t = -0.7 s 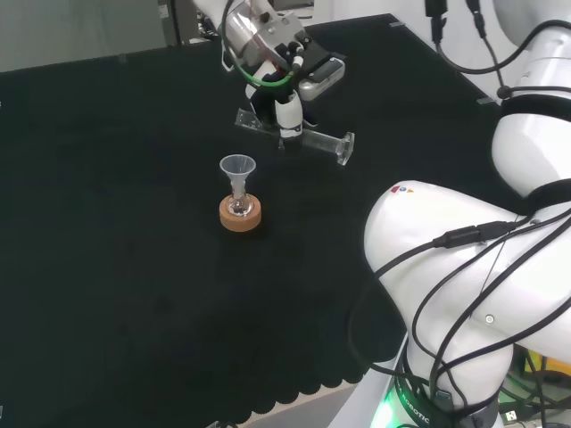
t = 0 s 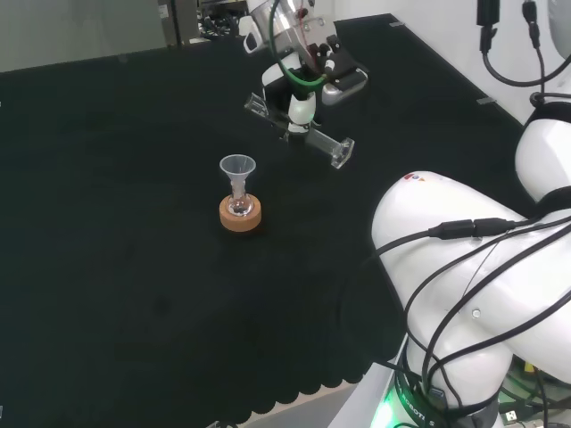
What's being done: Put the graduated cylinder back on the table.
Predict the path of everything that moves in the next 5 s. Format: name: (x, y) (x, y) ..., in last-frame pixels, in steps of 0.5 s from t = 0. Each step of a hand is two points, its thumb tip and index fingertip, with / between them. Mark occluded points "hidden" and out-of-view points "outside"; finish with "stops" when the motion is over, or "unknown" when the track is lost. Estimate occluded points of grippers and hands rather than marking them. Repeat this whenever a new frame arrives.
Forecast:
clear graduated cylinder: (299, 129) (295, 124) (291, 119) (291, 121) (294, 123) (296, 127) (298, 132) (303, 137) stops
white and black robot hand: (294, 141)/(277, 116) (289, 135)/(275, 109) (284, 129)/(274, 102) (283, 128)/(275, 103) (285, 130)/(277, 107) (287, 134)/(281, 112) (290, 139)/(285, 117) (294, 144)/(290, 121) stops

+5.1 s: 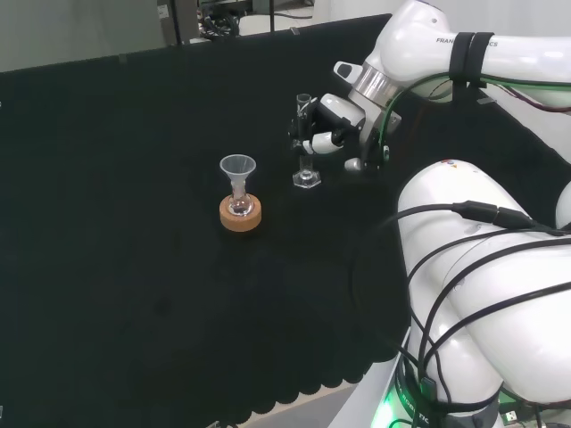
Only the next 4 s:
white and black robot hand: (297, 147)/(294, 124) (299, 146)/(295, 123) (300, 145)/(296, 123) (302, 144)/(297, 122) (303, 143)/(298, 119) (301, 143)/(297, 113) (304, 141)/(302, 105) (318, 129)/(318, 90) (335, 113)/(339, 70)

